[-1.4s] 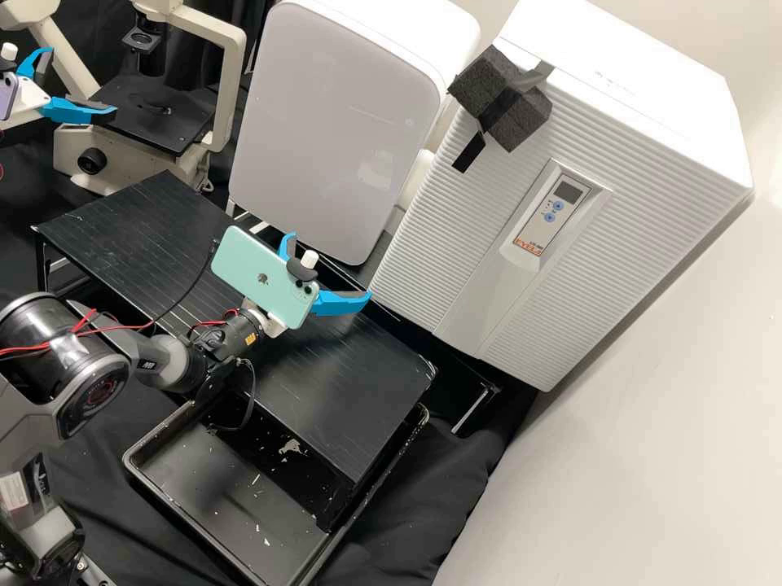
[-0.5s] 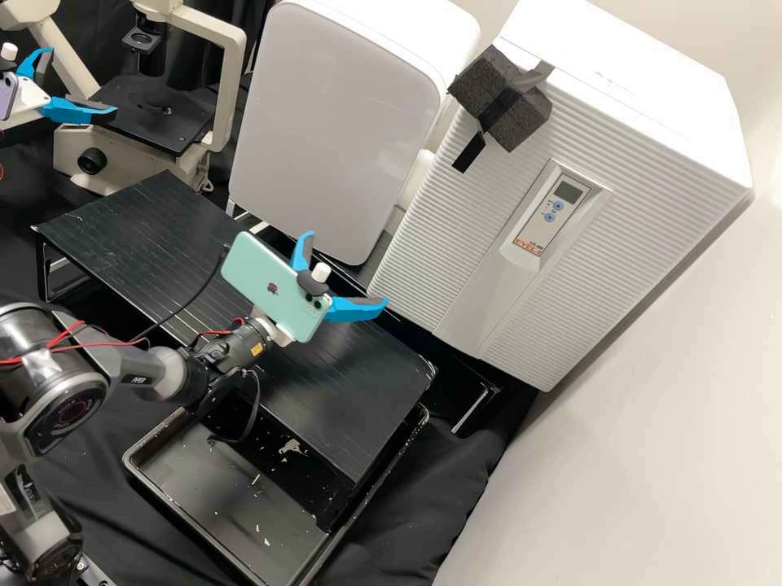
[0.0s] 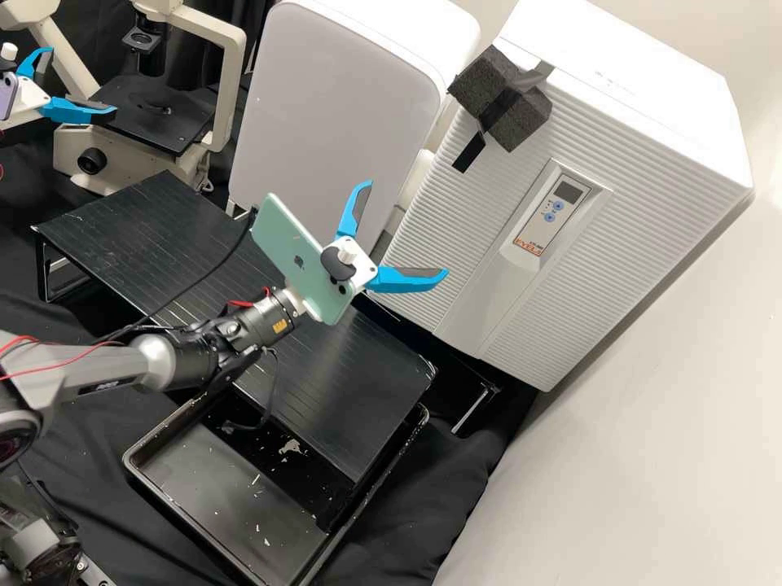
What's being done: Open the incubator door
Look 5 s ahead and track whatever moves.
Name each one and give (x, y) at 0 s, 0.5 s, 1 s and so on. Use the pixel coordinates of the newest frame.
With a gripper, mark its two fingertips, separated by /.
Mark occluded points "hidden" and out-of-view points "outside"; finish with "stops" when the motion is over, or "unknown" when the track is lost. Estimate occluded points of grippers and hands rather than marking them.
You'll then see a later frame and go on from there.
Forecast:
right gripper: (370, 182)/(447, 271) (386, 178)/(455, 270) (403, 175)/(463, 269) (419, 171)/(472, 267) (415, 159)/(470, 253) (424, 168)/(477, 260) (428, 168)/(477, 249) (427, 169)/(471, 238) (427, 169)/(465, 227) (426, 170)/(459, 216) (424, 175)/(450, 210)

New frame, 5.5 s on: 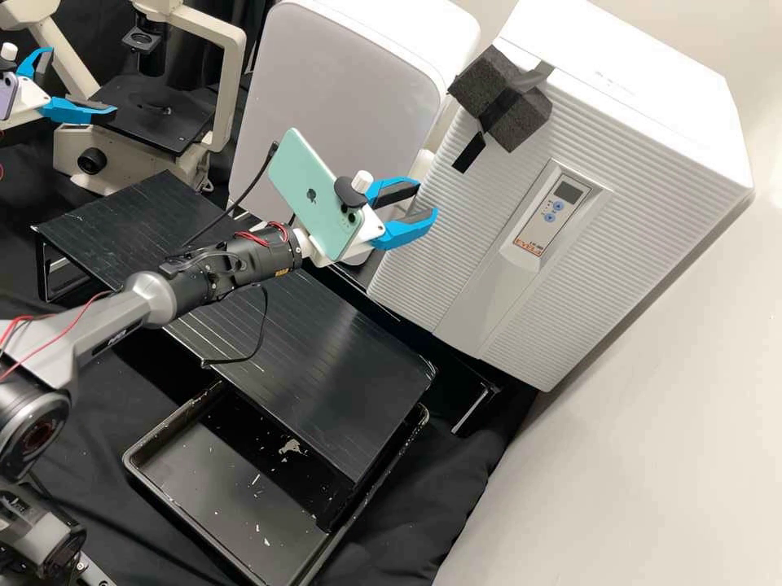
right gripper: (420, 183)/(435, 209) (420, 192)/(429, 208) (451, 247)/(452, 253) (436, 198)/(448, 216) (427, 167)/(451, 198) (424, 163)/(459, 208) (414, 156)/(461, 214) (414, 158)/(461, 217) (421, 171)/(457, 216) (423, 173)/(454, 211) (422, 179)/(451, 214)

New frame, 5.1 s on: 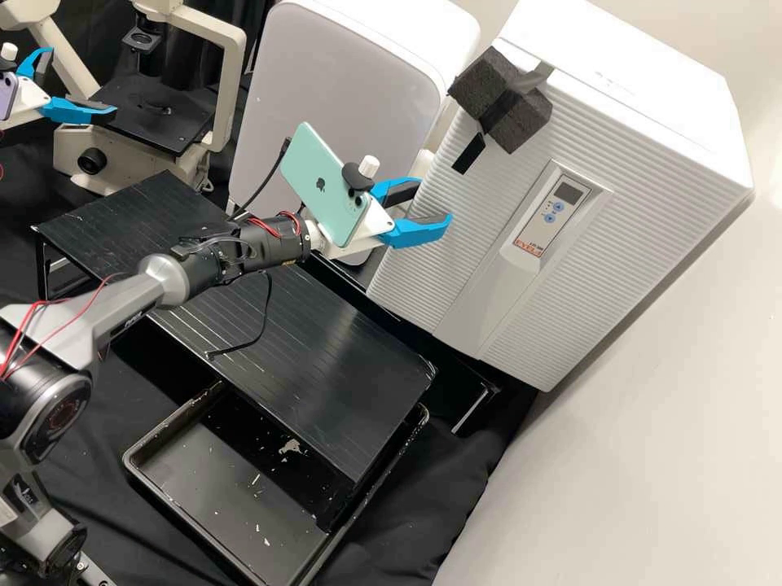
white ribbed incubator door: (540, 228) (540, 229) (540, 232) (540, 237) (540, 242) (542, 248) stops
right gripper: (422, 181)/(451, 215) (421, 182)/(450, 216) (419, 190)/(447, 222) (416, 204)/(442, 232) (413, 219)/(437, 242) (416, 236)/(435, 265) (418, 250)/(435, 288) (418, 250)/(440, 304) (419, 249)/(445, 319) (420, 247)/(451, 335) (423, 235)/(460, 347)

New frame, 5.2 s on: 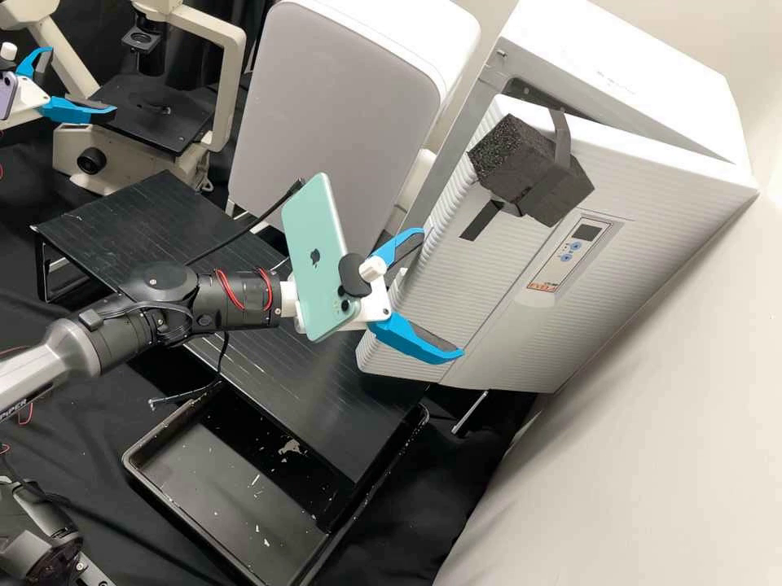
right gripper: (424, 231)/(463, 352) (428, 230)/(467, 355) (425, 215)/(465, 317) (428, 180)/(476, 287) (433, 141)/(491, 260) (437, 108)/(502, 237) (432, 105)/(500, 219) (309, 144)/(385, 231) (327, 179)/(387, 268) (387, 211)/(425, 308) (415, 234)/(448, 335)

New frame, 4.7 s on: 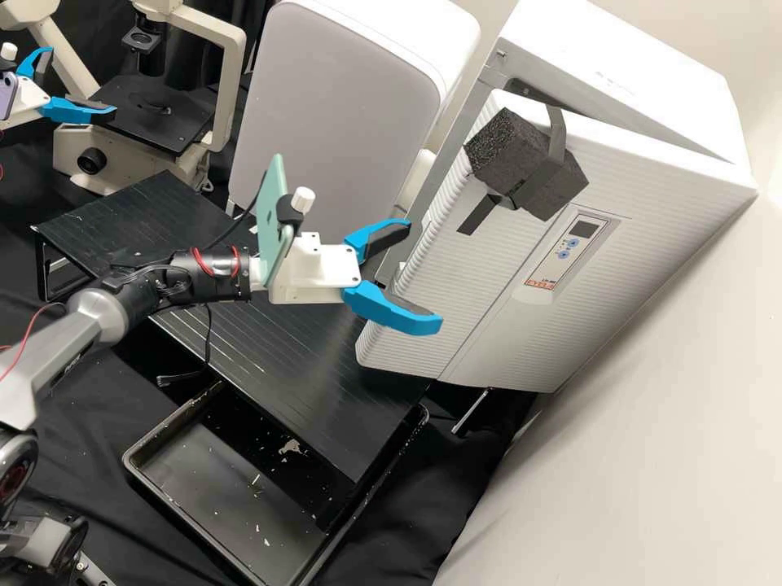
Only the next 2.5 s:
white ribbed incubator door: (541, 250) (541, 250) (544, 254) (558, 278) (572, 303) (583, 322)
right gripper: (409, 223)/(441, 320) (419, 240)/(453, 346) (423, 248)/(456, 358) (398, 214)/(443, 325) (373, 180)/(430, 292) (353, 153)/(420, 266)

